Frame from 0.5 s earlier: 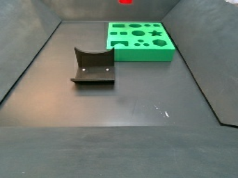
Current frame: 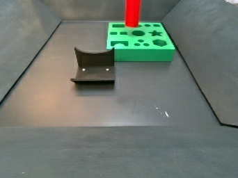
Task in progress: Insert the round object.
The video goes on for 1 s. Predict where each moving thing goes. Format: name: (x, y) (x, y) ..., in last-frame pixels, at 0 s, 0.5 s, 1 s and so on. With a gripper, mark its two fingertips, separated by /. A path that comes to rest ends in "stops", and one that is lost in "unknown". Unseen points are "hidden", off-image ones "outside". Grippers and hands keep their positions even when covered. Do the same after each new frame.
red cylinder: (133, 12) (139, 16) (145, 17)
robot gripper: outside (132, 1)/(149, 1) (139, 6)/(155, 6)

